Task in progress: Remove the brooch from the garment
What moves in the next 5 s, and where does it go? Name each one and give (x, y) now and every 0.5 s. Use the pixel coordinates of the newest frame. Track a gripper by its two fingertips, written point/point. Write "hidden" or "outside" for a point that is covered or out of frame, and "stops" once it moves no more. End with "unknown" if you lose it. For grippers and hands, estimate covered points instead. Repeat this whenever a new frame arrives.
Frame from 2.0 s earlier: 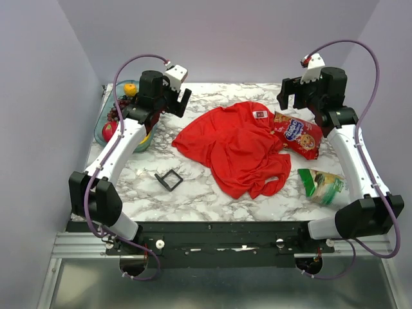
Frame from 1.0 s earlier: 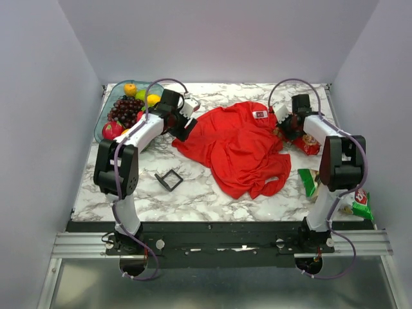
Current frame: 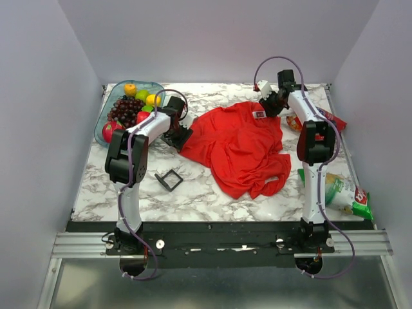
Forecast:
red garment: (237, 147) (238, 147) (230, 138) (221, 138) (221, 138) (221, 138) (233, 102) (235, 72) (238, 65) (232, 140) (234, 153)
robot's left gripper: (171, 146)/(180, 151) (177, 146)/(177, 146) (157, 84)/(157, 84) (167, 99)/(167, 99) (167, 104)/(167, 104) (168, 100)/(168, 100) (159, 54)/(159, 54) (136, 0)/(136, 0) outside (143, 111)/(159, 124) (167, 106)/(180, 113)
robot's right gripper: (267, 116)/(270, 112) (275, 118)/(275, 118) (291, 57)/(291, 57) (268, 106)/(272, 101) (262, 121)/(266, 114) (265, 114)/(265, 114) (302, 24)/(302, 24) outside outside (307, 158)/(323, 143) (279, 110)/(287, 104)

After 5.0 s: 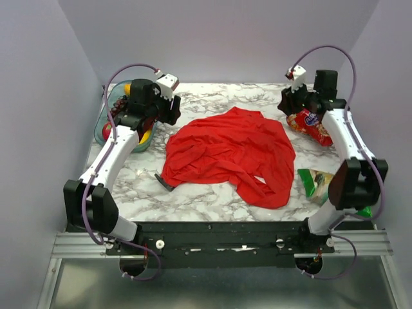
red garment: (234, 154) (234, 154) (234, 154) (234, 155) (235, 158) (237, 163) (242, 170) (242, 170) (242, 170) (244, 162) (237, 154)
robot's left gripper: (168, 107)/(180, 113) (169, 114)/(181, 119) (167, 121)/(179, 127) (166, 120)/(178, 127) (163, 120)/(175, 127) (165, 127)/(177, 134) (168, 141)/(178, 147) (165, 142)/(175, 149) (170, 151)/(179, 156) (176, 157)/(176, 157) (168, 72)/(168, 72)
robot's right gripper: (278, 107)/(285, 101) (243, 94)/(248, 89) (233, 105)/(235, 99) (235, 117)/(235, 112) (236, 120)/(236, 120) (257, 159)/(257, 159) (246, 123)/(249, 115) (247, 137)/(250, 130) (250, 128)/(250, 128) (273, 85)/(273, 85) (320, 52)/(320, 52)

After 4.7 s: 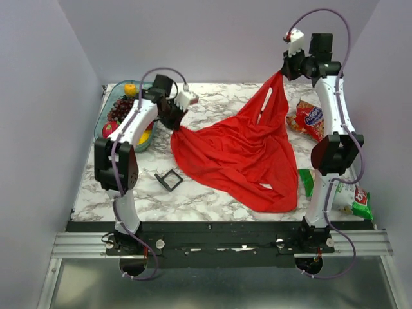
red garment: (245, 154) (233, 153) (223, 153) (224, 154) (224, 154) (224, 154) (225, 153) (227, 150) stops
round white brooch: hidden hidden (185, 153) (185, 154) (185, 154) (185, 154) (189, 152) (210, 142) (218, 138) stops
robot's left gripper: (178, 130)/(178, 130) (162, 100)/(162, 100) (156, 160)/(157, 164) (164, 150)/(167, 156) (162, 153)/(166, 157) (162, 151)/(166, 156) (162, 152)/(167, 157) (176, 150)/(181, 154) (203, 138)/(208, 141) (198, 148)/(203, 150) (189, 147)/(194, 150)
robot's right gripper: (281, 71)/(281, 71) (333, 67)/(333, 67) (308, 144)/(313, 142) (267, 126)/(269, 121) (227, 126)/(229, 121) (221, 136)/(223, 132) (221, 127)/(221, 127) (242, 87)/(242, 87) (241, 94)/(241, 94) (242, 94)/(242, 94) (244, 96)/(244, 96)

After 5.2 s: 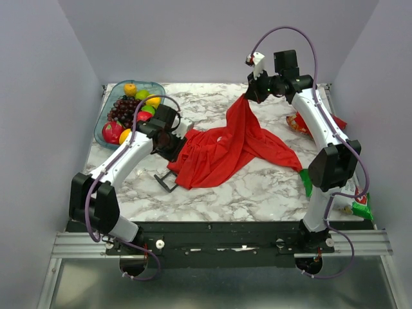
red garment: (229, 150) (229, 151) (229, 151) (229, 151) (229, 151) (229, 151) (229, 151) (229, 151) (229, 151) (229, 151) (230, 138)
round white brooch: (219, 138) (220, 139) (220, 139) (220, 139) (220, 139) (220, 139) (220, 139) (220, 139) (220, 139) (220, 139) (225, 117)
black hinged frame box: (168, 182) (168, 182) (168, 182) (169, 181) (164, 173) (131, 180) (128, 169) (135, 168) (135, 167) hidden hidden
robot's left gripper: (169, 156)/(176, 161) (149, 161)/(162, 167) (151, 177)/(164, 177) (159, 178)/(166, 177) (155, 164)/(156, 165) (130, 168)/(130, 169) (130, 157)/(130, 158) (131, 155)/(131, 160) (177, 128)/(180, 134) (196, 138)/(201, 139) (197, 147)/(200, 148)
robot's right gripper: (244, 97)/(244, 97) (244, 100)/(244, 100) (245, 100)/(245, 100) (246, 100)/(246, 100) (246, 100)/(246, 100) (245, 101)/(245, 101) (245, 102)/(245, 102) (245, 104)/(245, 104) (246, 105)/(246, 105) (250, 105)/(250, 105) (250, 105)/(250, 105)

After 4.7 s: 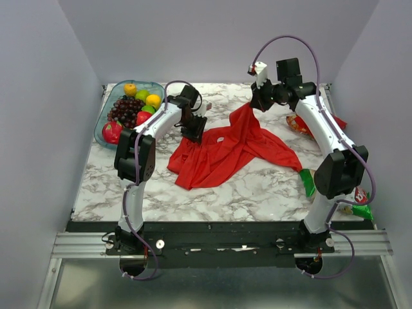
red garment: (229, 151) (231, 131) (233, 112) (230, 118) (224, 151) stops
round white brooch: (220, 139) (228, 106) (235, 72) (243, 95) (241, 165) stops
robot's left gripper: (196, 142)/(201, 144) (200, 148)/(200, 148) (152, 85)/(152, 85) (144, 88)/(144, 88) (148, 156)/(148, 157) (173, 145)/(176, 148) (186, 151)/(189, 151) (189, 148)/(191, 149) (189, 152)/(192, 152) (190, 150)/(193, 151) (208, 146)/(211, 147)
robot's right gripper: (250, 105)/(250, 105) (251, 105)/(251, 105) (292, 57)/(292, 57) (316, 81)/(316, 81) (297, 168)/(298, 166) (271, 147)/(272, 144) (244, 153)/(245, 151) (243, 164)/(244, 161) (239, 167)/(241, 163) (238, 165)/(238, 165) (239, 158)/(239, 158)

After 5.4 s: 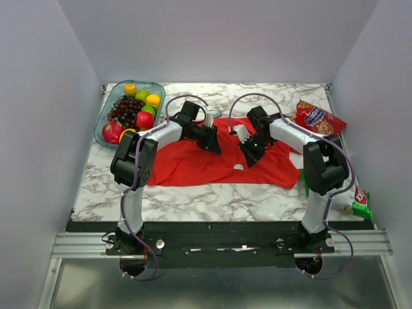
robot's left gripper: (219, 152)/(221, 153) (214, 171)/(216, 171) (204, 179)/(206, 180) (203, 155)/(205, 156) (189, 147)/(191, 149) (189, 148)/(192, 149) (198, 155)/(200, 156) (195, 156)/(197, 156) (194, 156)/(196, 156) (195, 156)/(198, 156) (206, 156)/(208, 156)
robot's right gripper: (249, 167)/(249, 167) (253, 178)/(253, 178) (260, 187)/(260, 187) (241, 167)/(243, 164) (243, 174)/(244, 171) (245, 180)/(245, 180) (248, 191)/(248, 189) (239, 170)/(240, 164) (242, 175)/(242, 168) (245, 177)/(245, 177) (254, 189)/(255, 184)

